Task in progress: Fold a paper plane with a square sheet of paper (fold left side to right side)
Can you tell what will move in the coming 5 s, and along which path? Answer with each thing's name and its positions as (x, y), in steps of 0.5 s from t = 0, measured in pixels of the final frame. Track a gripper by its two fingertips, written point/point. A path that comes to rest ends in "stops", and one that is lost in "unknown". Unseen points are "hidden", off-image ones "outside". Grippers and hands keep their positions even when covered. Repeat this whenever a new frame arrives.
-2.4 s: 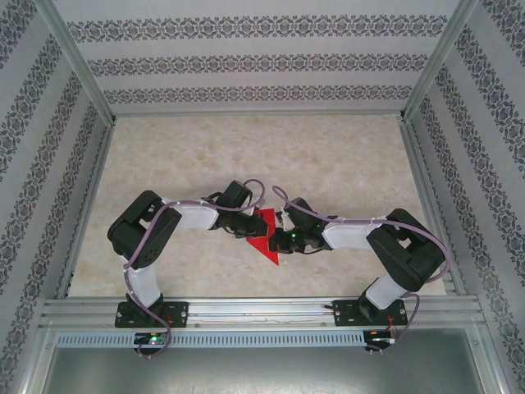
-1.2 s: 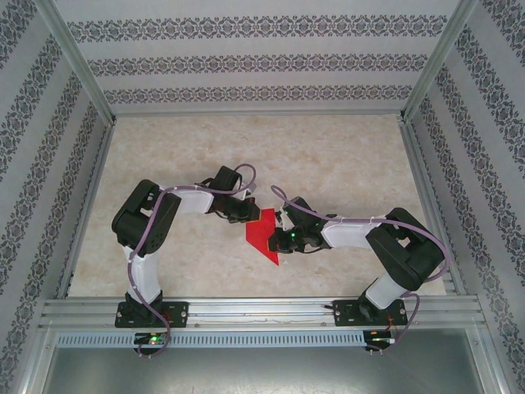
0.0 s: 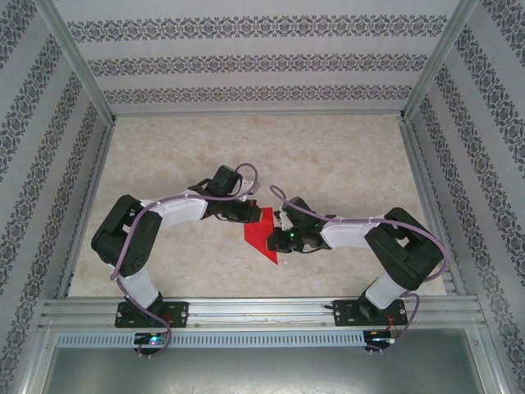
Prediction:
robot's left gripper: (260, 218)/(260, 218) (263, 228)/(263, 228) stops
robot's right gripper: (268, 249)/(268, 249) (268, 248)/(268, 248) (266, 248)/(266, 248) (263, 251)/(263, 251) (266, 252)/(266, 252) (273, 257)/(273, 257) (279, 263)/(279, 263) (269, 251)/(269, 251) (266, 244)/(266, 244) (264, 241)/(264, 241) (267, 247)/(267, 247)

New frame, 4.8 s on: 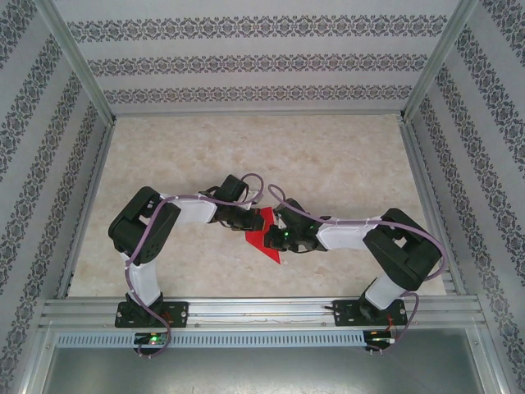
red folded paper: (262, 231) (262, 230) (262, 229) (262, 229) (261, 229) (260, 228) (261, 225) (268, 208) (275, 191) (274, 186) (269, 189)
robot's left gripper: (263, 228)/(263, 228) (263, 228)/(263, 228) (263, 228)/(263, 228) (263, 224)/(265, 224) (243, 198)/(251, 197) (230, 200)/(240, 200) (227, 197)/(236, 197) (219, 186)/(229, 186) (239, 172)/(240, 173) (261, 179)/(261, 183) (268, 185)/(269, 187)
robot's right gripper: (265, 244)/(265, 244) (271, 252)/(271, 252) (279, 261)/(279, 261) (290, 266)/(292, 266) (282, 242)/(295, 242) (269, 237)/(279, 235) (269, 233)/(271, 233) (277, 219)/(277, 219) (291, 198)/(291, 198) (285, 201)/(285, 201) (280, 203)/(280, 203)

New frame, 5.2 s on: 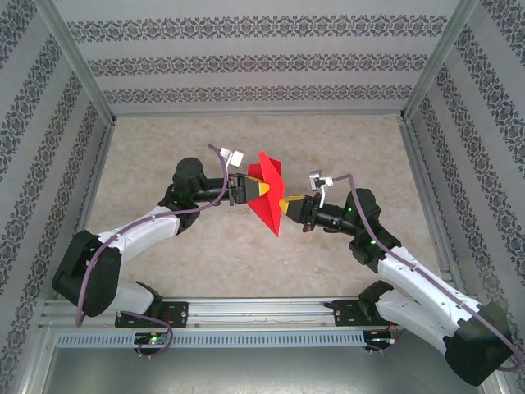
red folded paper: (267, 190) (271, 188) (273, 185) (273, 184) (273, 186) (274, 187) (273, 190) (272, 194) (272, 201) (272, 210) (273, 219)
robot's left gripper: (268, 185)/(269, 187) (268, 185)/(268, 186) (268, 183)/(268, 183) (267, 181)/(267, 181) (269, 181)/(269, 181) (271, 182)/(271, 182) (267, 183)/(269, 186) (235, 178)/(248, 186) (202, 178)/(221, 184) (190, 178)/(212, 182) (192, 178)/(214, 183)
robot's right gripper: (280, 203)/(280, 203) (280, 202)/(280, 202) (287, 200)/(293, 195) (280, 209)/(290, 205) (275, 205)/(282, 202) (277, 201)/(281, 199) (280, 202)/(281, 202) (280, 207)/(280, 207) (282, 210)/(282, 210) (276, 221)/(276, 221) (269, 230)/(274, 227)

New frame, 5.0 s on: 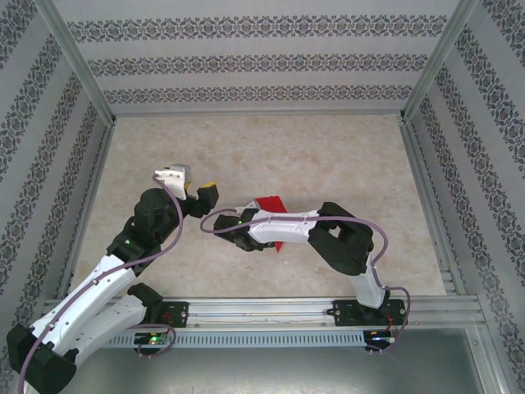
robot's left gripper: (192, 178)/(214, 183) (193, 179)/(218, 185) (208, 183)/(230, 187) (229, 199)/(244, 198) (250, 210)/(263, 208) (256, 214)/(267, 212) (266, 211)/(268, 211) (260, 206)/(260, 206) (263, 210)/(263, 210) (263, 213)/(263, 213) (260, 216)/(261, 216)
robot's right gripper: (269, 230)/(274, 227) (263, 225)/(279, 218) (278, 214)/(307, 212) (310, 214)/(335, 224) (317, 222)/(339, 235) (317, 224)/(337, 237) (314, 223)/(332, 234) (292, 218)/(309, 223) (277, 213)/(289, 214) (277, 210)/(284, 210) (281, 208)/(283, 208)

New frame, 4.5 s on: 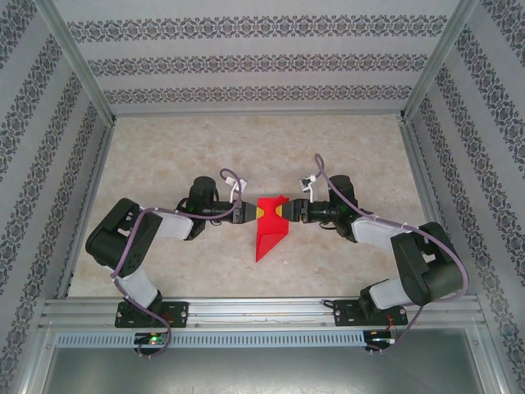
red folded paper: (272, 224) (271, 226) (271, 227) (271, 228) (271, 229) (272, 230) (272, 230) (270, 230) (275, 232) (283, 234) (287, 234)
robot's left gripper: (263, 213)/(263, 213) (260, 216)/(261, 216) (248, 214)/(255, 216) (245, 224)/(255, 232) (262, 245)/(271, 257) (269, 240)/(277, 253) (266, 239)/(273, 249) (264, 241)/(269, 249) (266, 245)/(267, 247) (275, 250)/(275, 250) (280, 249)/(280, 249)
robot's right gripper: (277, 210)/(284, 210) (281, 208)/(283, 208) (284, 209)/(284, 209) (288, 210)/(288, 210) (289, 210)/(289, 210) (289, 211)/(289, 211) (289, 211)/(289, 211) (289, 212)/(289, 212) (292, 213)/(293, 214) (314, 208)/(323, 213) (319, 221)/(329, 226)

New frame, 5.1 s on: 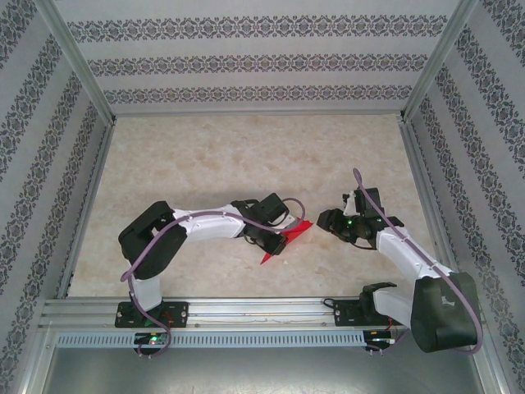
robot's left gripper: (280, 249)/(280, 249) (281, 245)/(281, 245) (281, 240)/(281, 240) (282, 237)/(282, 237) (282, 238)/(282, 238) (283, 237)/(283, 237) (282, 238)/(283, 238) (278, 236)/(283, 234) (275, 233)/(280, 232) stops
robot's right gripper: (318, 223)/(328, 228) (312, 226)/(321, 232) (299, 221)/(307, 227) (290, 223)/(297, 228) (288, 221)/(295, 226) stops

